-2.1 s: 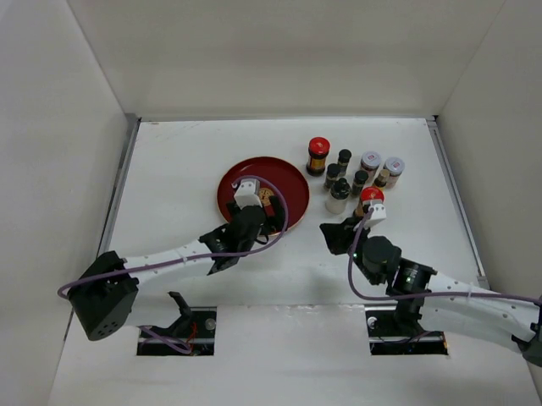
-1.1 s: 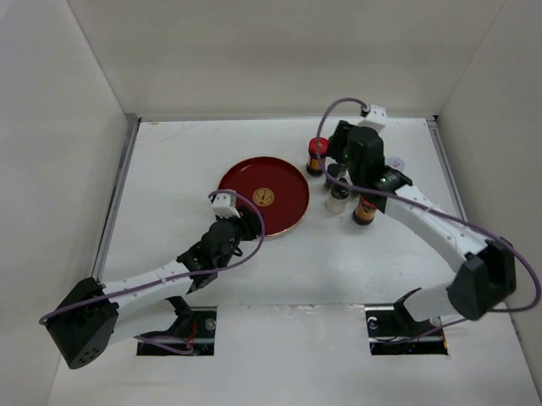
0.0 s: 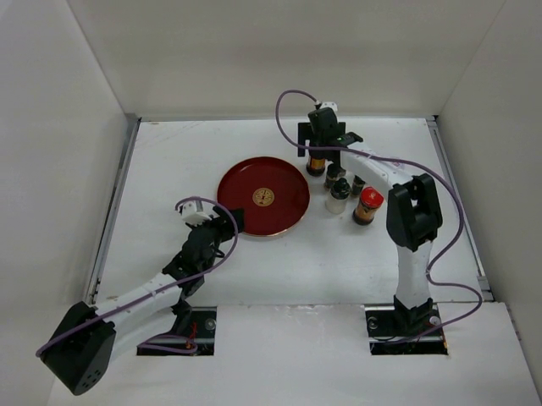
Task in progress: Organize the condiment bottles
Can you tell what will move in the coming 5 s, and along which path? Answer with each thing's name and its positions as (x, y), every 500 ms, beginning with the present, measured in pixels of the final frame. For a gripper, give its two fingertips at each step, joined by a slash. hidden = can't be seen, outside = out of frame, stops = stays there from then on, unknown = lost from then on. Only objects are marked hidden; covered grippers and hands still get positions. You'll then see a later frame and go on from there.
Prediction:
red-lidded sauce jar: (318, 156) (318, 156) (316, 155) (291, 146) (266, 151) (251, 161) stops
robot's right gripper: (305, 150)/(331, 149) (305, 152)/(329, 151) (306, 148)/(326, 148) (291, 138)/(312, 137) (240, 145)/(261, 140) (241, 158)/(260, 153) (239, 154)/(264, 149) (316, 157)/(325, 157) (331, 180)/(356, 182) (328, 183)/(353, 183) (328, 185)/(350, 184)

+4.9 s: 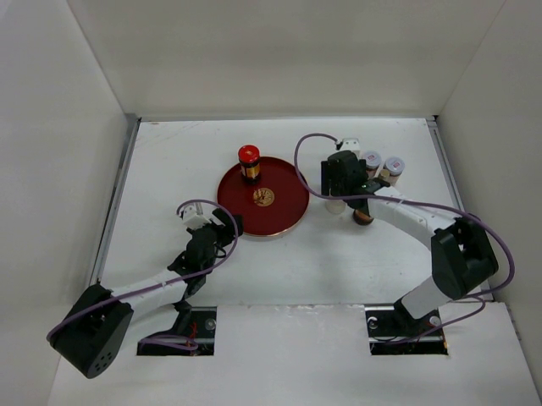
white bottle with black cap: (338, 196) (337, 193) (318, 184) (279, 169) (275, 166) stops
red-lidded sauce jar: (368, 206) (368, 206) (368, 206) (368, 206) (368, 206) (368, 206) (368, 206) (368, 206) (365, 206) (334, 199) (251, 180)
robot's left gripper: (222, 224)/(240, 215) (223, 224)/(240, 215) (222, 223)/(239, 214) (221, 222)/(238, 213) (221, 222)/(238, 213) (221, 223)/(239, 214) (224, 224)/(241, 215) (224, 224)/(241, 215) (224, 224)/(241, 215) (217, 220)/(233, 210) (206, 226)/(219, 213)
robot's right gripper: (328, 185)/(351, 184) (330, 185)/(349, 184) (306, 164)/(325, 162) (271, 160)/(289, 157) (265, 154)/(286, 152) (299, 153)/(311, 153) (367, 178)/(396, 188) (361, 191)/(389, 200) (359, 195)/(380, 201) (326, 186)/(349, 187) (234, 178)/(255, 171)

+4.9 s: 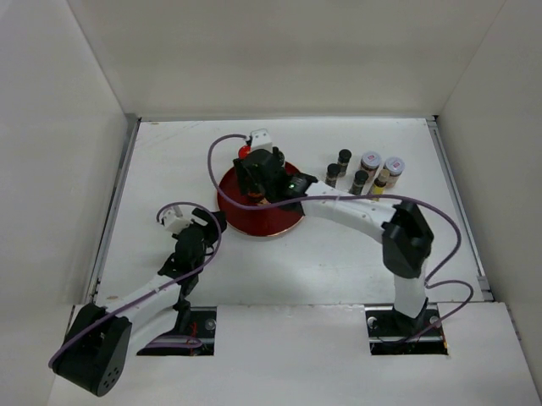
red-lidded sauce jar: (255, 180) (235, 180) stops
slim yellow-label bottle: (379, 186) (379, 186) (379, 186) hidden hidden (379, 186) (379, 186) hidden (299, 162) (292, 172) (291, 172)
robot's left gripper: (207, 225)/(221, 212) (201, 232)/(214, 217) (202, 232)/(215, 217) (204, 231)/(218, 217) (223, 226)/(237, 218) stops
robot's right gripper: (243, 177)/(265, 171) (223, 179)/(243, 171) (217, 178)/(239, 168) (229, 163)/(252, 155) (362, 155)/(383, 161) (377, 168)/(396, 175) (379, 173)/(388, 176) (384, 154)/(395, 158) (305, 141)/(315, 141) (289, 160)/(298, 159) (285, 158)/(304, 158)

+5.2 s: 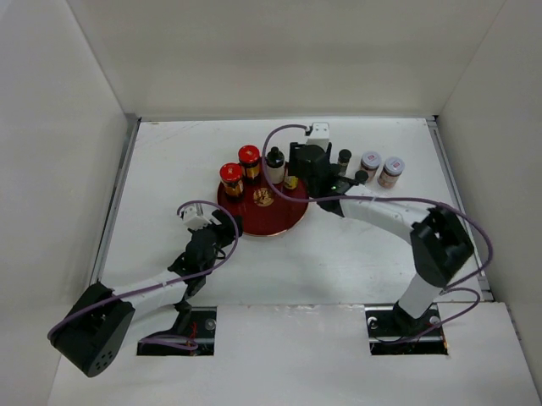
small black-capped spice shaker: (331, 177) (331, 177) (331, 177) hidden hidden (259, 187) stops
robot's right gripper: (294, 158)/(313, 157) (325, 158)/(347, 161) (328, 169)/(343, 171) (330, 172)/(343, 173) (268, 179)/(281, 177) (252, 178)/(265, 175) (246, 183)/(265, 179) (277, 170)/(294, 168) (335, 154)/(356, 158) (335, 152)/(352, 154) (338, 152)/(350, 154)

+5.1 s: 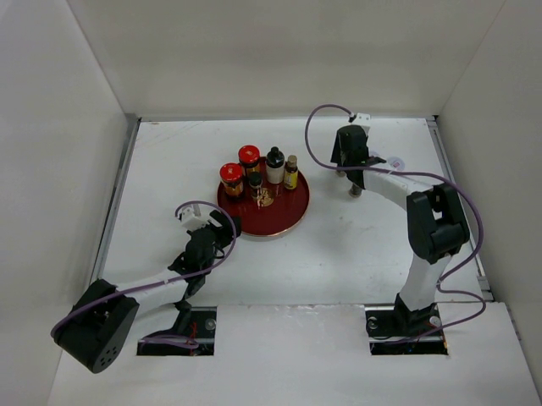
small black-capped spice shaker: (343, 162) (329, 174) (298, 182) (276, 185) stops
small black-capped spice shaker: (359, 184) hidden hidden (359, 184) hidden hidden (359, 184) (357, 183) (302, 194) (244, 207) (240, 208)
robot's left gripper: (223, 226)/(238, 217) (223, 226)/(238, 217) (223, 225)/(238, 216) (223, 225)/(238, 216) (223, 225)/(238, 216) (224, 226)/(239, 217) (224, 226)/(239, 218) (223, 226)/(239, 218) (206, 222)/(218, 210) stops
robot's right gripper: (338, 152)/(350, 154) (325, 163)/(338, 164) (289, 176)/(302, 176) (271, 178)/(283, 177) (266, 183)/(287, 181) (353, 170)/(373, 177) (353, 173)/(374, 178) (355, 174)/(368, 177) (276, 192)/(290, 190) (236, 202)/(248, 197) (229, 209)/(248, 202)

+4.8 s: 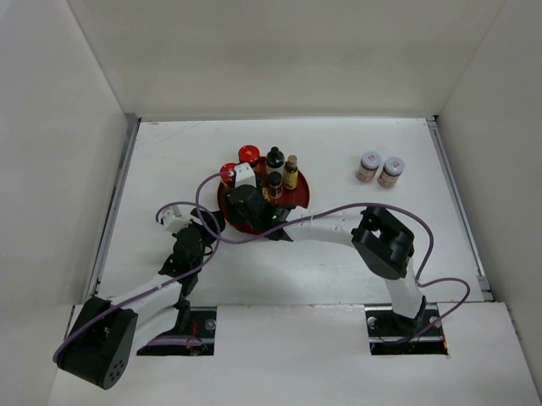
white-lidded jar: (368, 167) (368, 167) hidden (368, 167) (368, 167) (360, 170) (323, 192) (272, 207) (263, 205) stops
robot's right gripper: (230, 208)/(248, 201) (246, 206)/(268, 199) (351, 164)/(372, 171) (361, 155)/(383, 163) (359, 150)/(380, 157) (359, 155)/(377, 161) (319, 180)/(339, 182) (258, 198)/(277, 194) (248, 198)/(271, 193) (340, 167)/(355, 171) (386, 149)/(410, 161)

